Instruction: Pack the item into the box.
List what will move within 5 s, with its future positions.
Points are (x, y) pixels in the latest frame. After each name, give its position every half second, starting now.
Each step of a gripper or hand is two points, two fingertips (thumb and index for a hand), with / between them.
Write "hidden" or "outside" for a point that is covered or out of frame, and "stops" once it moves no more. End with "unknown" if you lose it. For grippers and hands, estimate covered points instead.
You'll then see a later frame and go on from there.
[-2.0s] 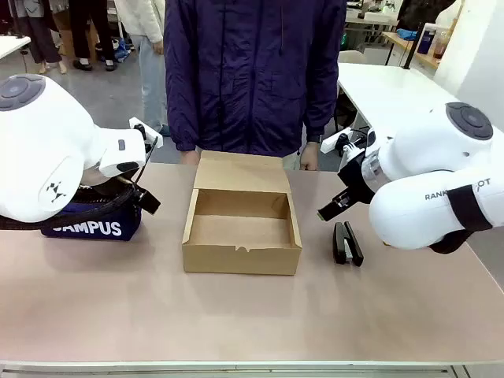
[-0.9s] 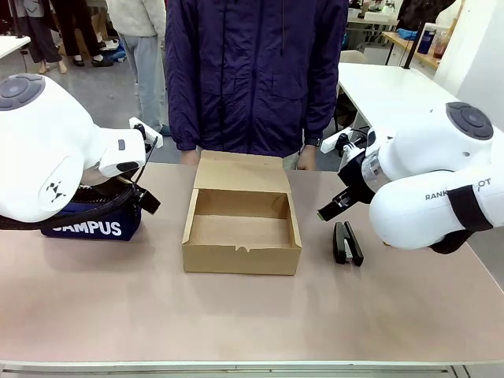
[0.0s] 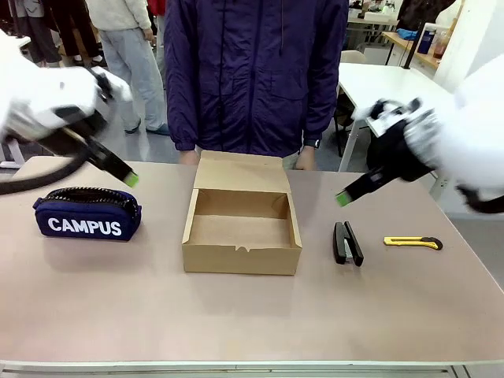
hand on the right: (297, 169)/(302, 177) (296, 170)/(302, 178) (296, 170)/(302, 178) (298, 169)/(304, 176) (356, 163)/(366, 172) (373, 201)/(403, 220) (375, 199)/(406, 218) (374, 199)/(404, 219) (373, 199)/(403, 218) stops
robot's left gripper: (134, 183)/(107, 164) (31, 131)/(20, 134) outside outside outside outside stops
robot's right gripper: (364, 189)/(340, 201) (489, 185)/(478, 176) outside outside outside outside outside (485, 185)/(483, 173) (454, 201)/(456, 223) (429, 184)/(437, 217) (429, 223)/(438, 253)

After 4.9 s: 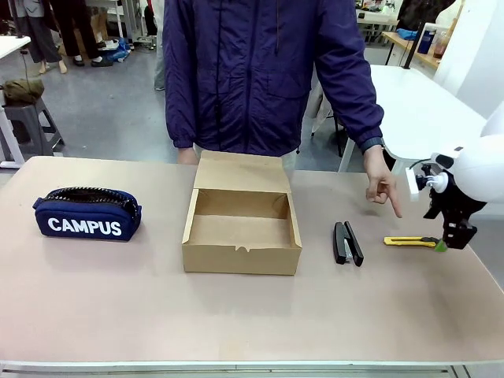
yellow utility knife: (413, 243) (413, 243) (413, 243) (413, 243) (413, 243) (413, 243) (421, 239) (430, 234) (405, 225) (327, 211) (260, 209)
hand on the left: (194, 168)/(187, 176) (194, 168)/(187, 176) (194, 168)/(187, 176) (194, 168)/(187, 176) (194, 169)/(188, 176) (196, 169)/(190, 176) (200, 169)/(193, 176) (204, 169)/(197, 176) (202, 170)/(196, 178) (191, 173)/(185, 181) (183, 176)/(177, 184)
hand on the right: (371, 198)/(400, 217) (371, 198)/(401, 217) (371, 198)/(401, 218) (370, 199)/(400, 219) (369, 200)/(398, 220) (371, 200)/(400, 220) (358, 184)/(377, 200) (343, 164)/(349, 175) (333, 152)/(332, 161) outside outside
robot's right gripper: (430, 217)/(439, 248) (421, 238)/(429, 265) (417, 235)/(424, 261) (412, 231)/(418, 256) (411, 234)/(417, 255) (412, 239)/(415, 251) (412, 241)/(414, 247) (417, 243)/(418, 250) (438, 214)/(438, 220) (353, 192)/(353, 201) (254, 206)/(254, 214)

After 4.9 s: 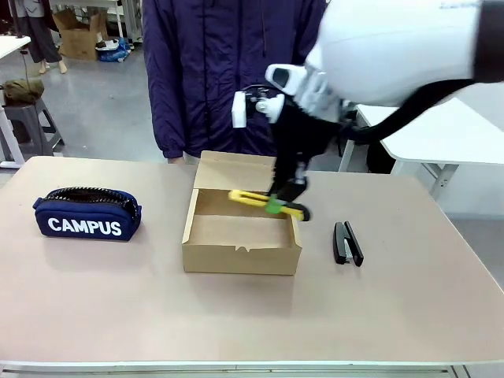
yellow utility knife: (270, 205) (221, 224) (234, 215) (238, 221) (239, 235) stops
hand on the left: (184, 175)/(178, 183) (180, 180)/(174, 187) (188, 176)/(182, 184) (195, 175)/(189, 182) (198, 174)/(192, 182) stops
robot's right gripper: (271, 202)/(271, 211) (220, 221)/(220, 230) (233, 209)/(232, 217) (239, 211)/(239, 224) (242, 203)/(243, 229) (242, 200)/(243, 228) (259, 187)/(256, 212) (369, 163)/(367, 160) (469, 189)/(474, 164) (470, 190)/(476, 159) (470, 191)/(476, 160)

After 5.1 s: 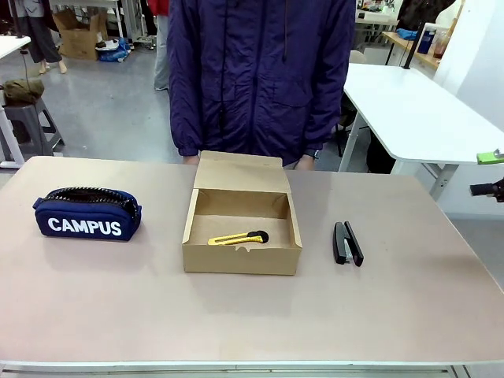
hand on the left: (199, 174)/(193, 182) outside outside outside (237, 197)/(223, 215) (236, 192)/(223, 211) (233, 176)/(221, 194) (212, 172)/(204, 184) (201, 169)/(194, 177) stops
hand on the right: (294, 172)/(298, 181) outside outside outside (245, 199)/(258, 221) (246, 195)/(258, 217) (254, 177)/(264, 199) (281, 173)/(287, 186) (297, 170)/(302, 178) stops
robot's left gripper: outside outside outside outside outside outside (75, 85)/(66, 126) (168, 135)/(151, 160) (178, 151)/(160, 174) (178, 150)/(160, 173) (185, 148)/(171, 173)
robot's right gripper: (471, 191)/(477, 160) (471, 191)/(477, 160) (471, 191)/(477, 160) (471, 191)/(477, 160) (471, 191)/(477, 160) (464, 187)/(471, 156) (409, 162)/(412, 131) (340, 158)/(331, 131) (320, 177)/(309, 152) (326, 178)/(314, 153) (314, 185)/(301, 161)

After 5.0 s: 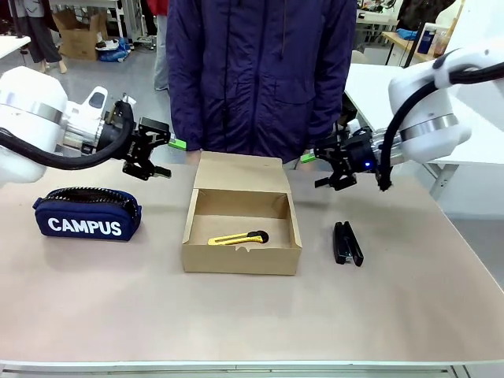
cardboard box with hinged lid: (242, 216) (242, 216) (242, 216) (242, 216) (242, 213) (242, 209) (243, 195) (246, 186) (246, 192) stops
hand on the left: (202, 169)/(195, 177) (202, 170)/(195, 178) (202, 170)/(195, 178) (202, 170)/(195, 178) (202, 170)/(195, 178) (202, 170)/(195, 178) (201, 170)/(194, 178) (198, 170)/(192, 178) (196, 170)/(190, 178) (193, 170)/(187, 178) (188, 170)/(182, 178)
hand on the right: (298, 170)/(303, 178) (298, 170)/(303, 178) outside outside outside outside outside outside outside (291, 169)/(297, 177) (288, 169)/(294, 177)
robot's left gripper: (185, 148)/(171, 173) (197, 159)/(184, 183) (208, 164)/(197, 188) (208, 160)/(201, 185) (211, 166)/(207, 179) (210, 166)/(207, 178) (209, 159)/(207, 170) (210, 148)/(207, 157) (206, 143)/(201, 148) (213, 149)/(209, 149) (213, 150)/(209, 150)
robot's right gripper: (314, 185)/(301, 161) (290, 189)/(279, 164) (282, 192)/(272, 165) (280, 192)/(273, 163) (275, 186)/(271, 171) (275, 184)/(271, 171) (275, 174)/(273, 161) (282, 163)/(280, 152) (279, 162)/(278, 155) (278, 149)/(279, 147) (279, 150)/(279, 148)

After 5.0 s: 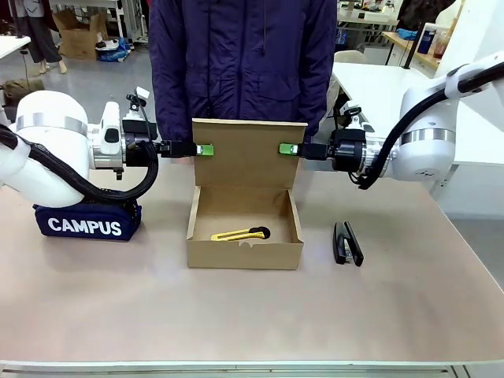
cardboard box with hinged lid: (247, 195) (247, 195) (247, 198) (247, 204) (247, 215) (247, 219) (246, 228) stops
hand on the left: (188, 170)/(182, 178) (186, 170)/(180, 178) (187, 170)/(180, 178) (191, 170)/(185, 178) (196, 169)/(191, 177) (201, 168)/(195, 176) (205, 169)/(198, 176) (203, 170)/(197, 178) (193, 171)/(187, 179) (185, 172)/(179, 180) (181, 173)/(175, 181)
hand on the right: (288, 169)/(294, 177) (286, 169)/(291, 177) outside outside (294, 170)/(299, 178) (295, 171)/(300, 180) (299, 172)/(304, 180) (298, 172)/(302, 180) (290, 169)/(297, 178) (284, 168)/(291, 176) (282, 168)/(289, 176)
robot's left gripper: (213, 150)/(209, 150) (211, 146)/(206, 144) (206, 138)/(202, 133) (204, 148)/(201, 141) (199, 170)/(197, 158) (193, 176)/(191, 159) (163, 203)/(169, 175) (150, 166)/(151, 141) (197, 185)/(196, 160) (216, 207)/(215, 181) (211, 226)/(213, 199)
robot's right gripper: (279, 150)/(279, 148) (279, 148)/(280, 147) (289, 142)/(290, 148) (291, 148)/(292, 157) (288, 159)/(290, 172) (297, 171)/(302, 195) (320, 174)/(326, 199) (316, 163)/(319, 184) (282, 170)/(280, 190) (276, 189)/(275, 212) (276, 203)/(275, 226)

